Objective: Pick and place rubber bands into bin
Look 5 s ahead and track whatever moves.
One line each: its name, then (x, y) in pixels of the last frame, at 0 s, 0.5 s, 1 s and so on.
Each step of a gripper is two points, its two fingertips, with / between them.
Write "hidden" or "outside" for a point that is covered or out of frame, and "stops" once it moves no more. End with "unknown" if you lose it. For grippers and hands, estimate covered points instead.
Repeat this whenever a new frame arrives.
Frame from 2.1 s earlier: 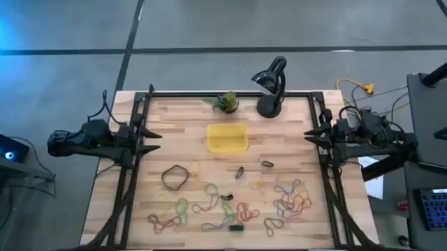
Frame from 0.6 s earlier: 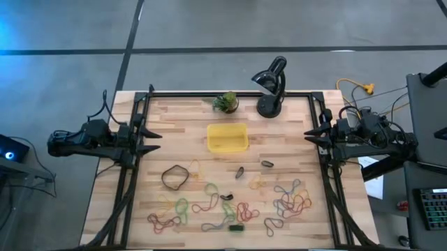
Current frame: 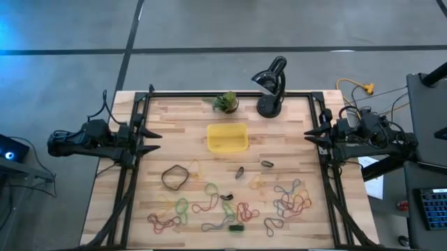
large black rubber band: (175, 177) (175, 177) (175, 177) (175, 177) (175, 177) (175, 177) (175, 177) (175, 177) (177, 176) (183, 172) (203, 158)
robot's left gripper: (168, 139)/(167, 148) (168, 139)/(167, 148) (165, 135)/(164, 144) (165, 132)/(164, 141) (180, 153)/(178, 160) (191, 161)/(190, 167) (183, 161)/(182, 168) (181, 163)/(180, 169) (180, 168)/(180, 168) (185, 161)/(185, 161) (207, 147)/(207, 147)
robot's right gripper: (303, 138)/(303, 135) (307, 134)/(306, 130) (275, 145)/(275, 142) (262, 148)/(261, 145) (260, 157)/(260, 154) (262, 163)/(262, 160) (262, 166)/(262, 163) (263, 167)/(263, 164) (263, 167)/(263, 164) (261, 161)/(262, 158) (260, 161)/(260, 158)

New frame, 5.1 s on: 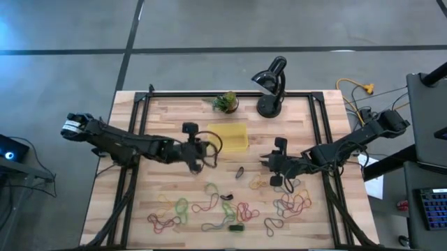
large black rubber band: (207, 155) (219, 138) (223, 138) (227, 137) stops
small black rubber band: (267, 164) (267, 164) (267, 164) (267, 164) (267, 164) (267, 164) (267, 164) (267, 164) (263, 161) (245, 148) (236, 141)
robot's left gripper: (209, 140)/(209, 140) (220, 126)/(220, 126) (228, 128)/(228, 128) (226, 125)/(227, 131) (209, 132)/(209, 139) (193, 148)/(193, 155) (187, 156)/(186, 163) (186, 158)/(186, 165) stops
robot's right gripper: (260, 161)/(260, 158) (260, 161)/(260, 158) (261, 161)/(262, 158) (260, 161)/(261, 159) (263, 169)/(263, 166) (262, 168)/(263, 166) (267, 166)/(267, 163) (267, 167)/(267, 165) (264, 166)/(264, 166) (241, 148)/(241, 148) (231, 136)/(231, 136)

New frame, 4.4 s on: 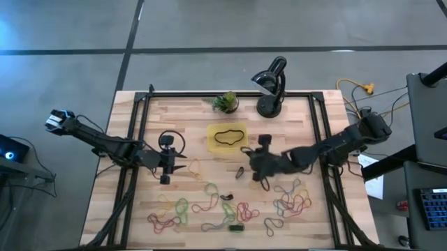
small black rubber band: (247, 150) (238, 142) (231, 136) stops
yellow rubber band: (195, 169) (195, 169) (195, 169) (195, 169) (195, 169) (195, 169) (201, 160) (210, 148) (218, 136) (220, 137) (222, 138)
robot's left gripper: (186, 158)/(186, 165) (188, 160)/(187, 167) (188, 160)/(187, 167) (195, 166)/(194, 172) (203, 165)/(201, 171) (204, 167)/(203, 168) (206, 158)/(206, 158) (210, 134)/(210, 134) (222, 126)/(222, 126) (227, 129)/(227, 130) (223, 128)/(224, 133)
robot's right gripper: (245, 151)/(245, 151) (233, 137)/(233, 137) (229, 137)/(230, 133) (229, 144)/(229, 139) (240, 153)/(240, 149) (243, 154)/(243, 152) (244, 154)/(244, 151) (244, 154)/(244, 151) (244, 154)/(244, 151) (245, 154)/(245, 151) (252, 160)/(252, 158)

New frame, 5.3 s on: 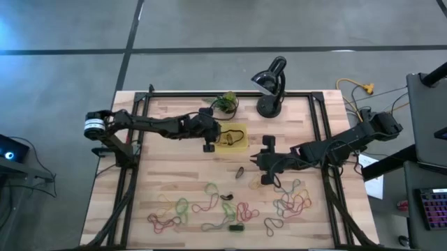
small black rubber band: (240, 172) (240, 172) (240, 172) (240, 172) (240, 172) (234, 165) (230, 143) (230, 135) stops
robot's left gripper: (221, 127)/(221, 132) (210, 130)/(210, 136) (195, 140)/(195, 146) (187, 141)/(187, 147) (189, 142)/(189, 149) (190, 143)/(190, 149) (192, 146)/(192, 152) (193, 147)/(193, 153) (193, 162)/(192, 168) (203, 175)/(201, 181) (215, 178)/(213, 184)
robot's right gripper: (250, 160)/(250, 157) (245, 174)/(244, 172) (239, 177)/(238, 174) (240, 177)/(239, 175) (242, 174)/(241, 173) (236, 168)/(236, 168) (228, 145)/(228, 145) (232, 134)/(232, 132) (233, 143)/(234, 138) (239, 160)/(239, 156) (239, 162)/(239, 159)

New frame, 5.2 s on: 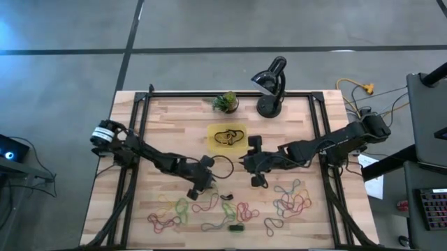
green rubber band: (212, 190) (212, 190) (214, 178) (220, 148) (225, 140) (230, 139) (235, 138) stops
robot's left gripper: (215, 182)/(213, 187) (215, 184)/(214, 185) (216, 174)/(216, 174) (219, 140)/(219, 140) (223, 128)/(223, 128) (225, 126)/(225, 130) (213, 135)/(213, 140) (202, 151)/(201, 156) stops
robot's right gripper: (239, 162)/(239, 159) (240, 162)/(240, 159) (241, 162)/(241, 159) (241, 162)/(241, 159) (241, 162)/(241, 159) (242, 162)/(242, 160) (252, 170)/(252, 168) (255, 181)/(255, 179) (257, 184)/(256, 182) (258, 187)/(257, 185) (256, 188)/(256, 186)

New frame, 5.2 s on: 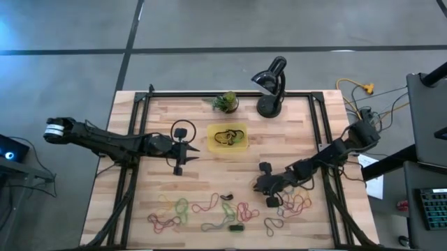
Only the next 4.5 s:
yellow rubber band: (257, 183) (256, 183) (249, 181) (236, 156) (229, 141) stops
robot's left gripper: (199, 151)/(199, 156) (199, 151)/(199, 156) (199, 151)/(199, 156) (199, 151)/(199, 156) (200, 151)/(199, 156) (200, 151)/(200, 156) (201, 162)/(199, 167) (211, 187)/(209, 191) (221, 197)/(218, 201) (224, 198)/(221, 202)
robot's right gripper: (254, 190)/(254, 188) (253, 187)/(253, 187) (244, 181)/(244, 181) (232, 158)/(232, 158) (229, 134)/(229, 134) (229, 133)/(229, 132) (228, 138)/(228, 134) (235, 150)/(234, 147) (250, 146)/(251, 144) (252, 145)/(253, 143)

